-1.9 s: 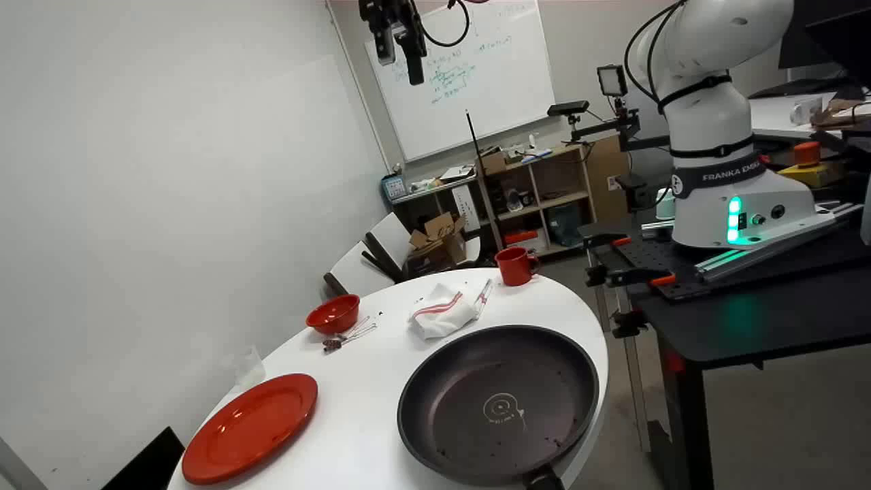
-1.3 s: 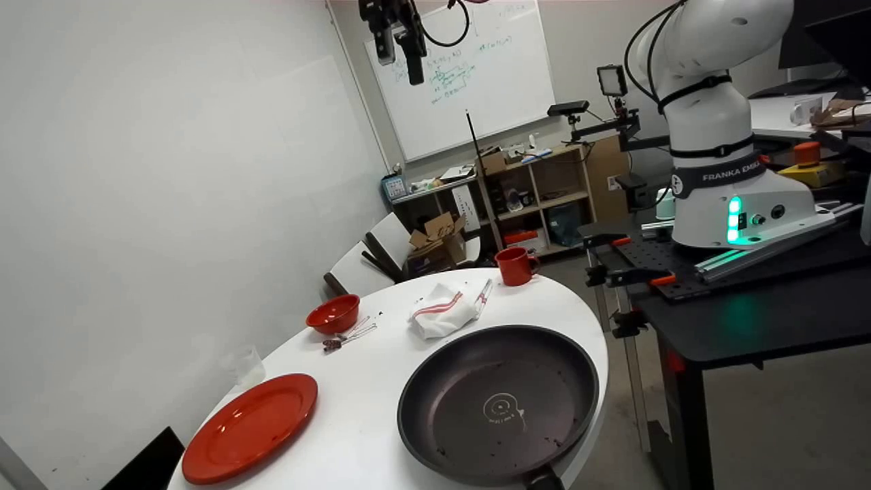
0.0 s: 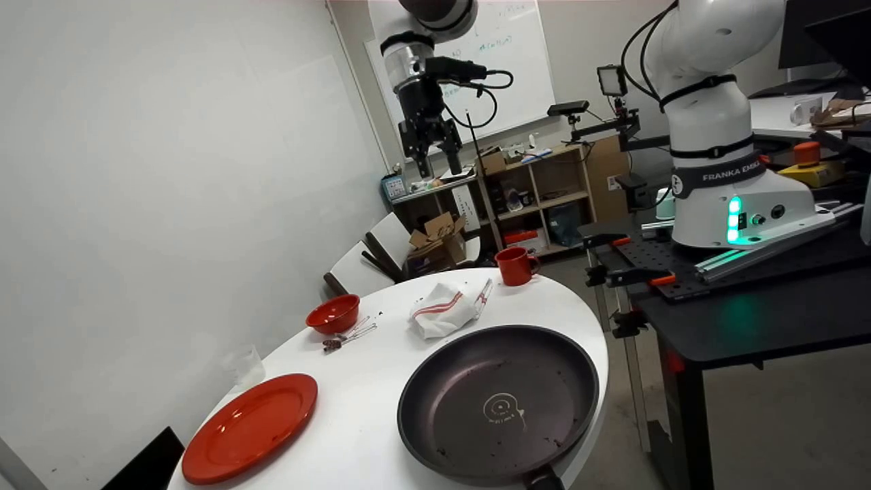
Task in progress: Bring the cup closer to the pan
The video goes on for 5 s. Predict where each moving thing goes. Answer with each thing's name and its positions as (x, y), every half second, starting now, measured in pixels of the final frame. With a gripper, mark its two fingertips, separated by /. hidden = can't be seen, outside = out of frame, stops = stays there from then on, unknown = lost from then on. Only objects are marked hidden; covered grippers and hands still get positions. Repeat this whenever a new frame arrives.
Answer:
gripper: (456, 176)/(430, 182) (485, 199)/(462, 212) (506, 218)/(483, 231) (519, 229)/(499, 242) (507, 238)/(489, 252) (496, 246)/(480, 260) (498, 247)/(481, 262) (502, 252)/(485, 267) (506, 259)/(490, 272) (500, 268)/(494, 272) (497, 269)/(495, 270)

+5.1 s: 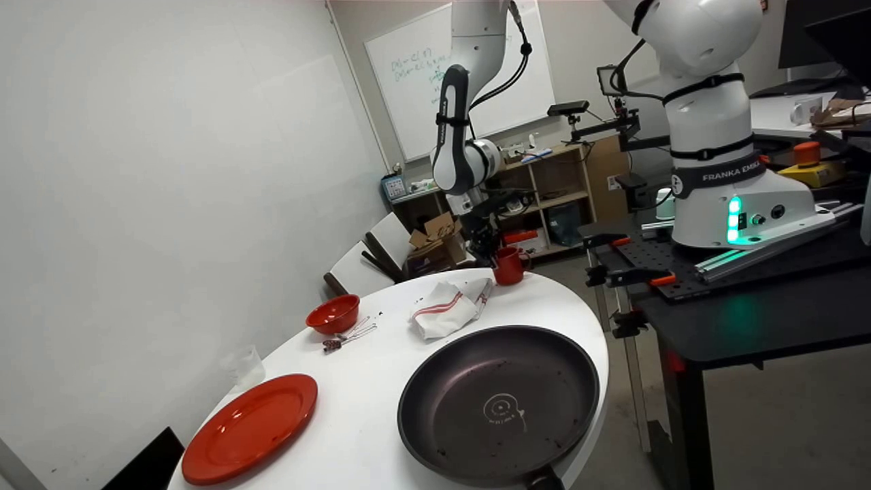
red mug: (509, 265) (503, 248) (485, 231) (454, 228) (435, 254) (417, 283) (400, 318) (391, 326) (383, 332) (363, 344) (348, 363)
gripper: (497, 268)/(496, 269) (493, 251)/(492, 252) (474, 238)/(473, 239) (445, 234)/(444, 236) (418, 247)/(417, 249) (406, 282)/(406, 284) (404, 323)/(405, 325) (392, 336)/(393, 338) (390, 336)/(391, 338) (375, 343)/(376, 345) (352, 366)/(353, 368)

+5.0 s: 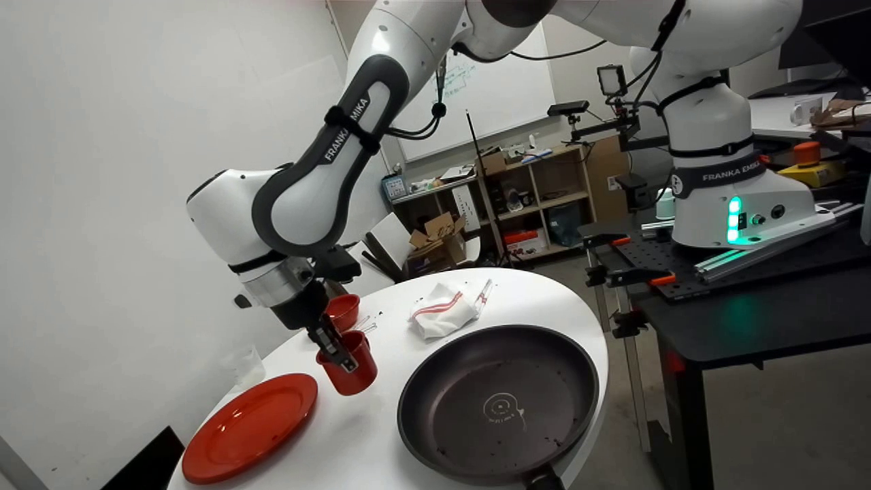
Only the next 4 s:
red mug: (348, 363) (357, 388) (359, 393) (359, 396) stops
gripper: (352, 366)/(353, 368) (361, 390)/(362, 392) (363, 396)/(364, 398) (362, 398)/(362, 400) (358, 393)/(362, 408) (347, 384)/(354, 409) (326, 372)/(329, 398) (310, 336)/(299, 362) (339, 320)/(321, 342)

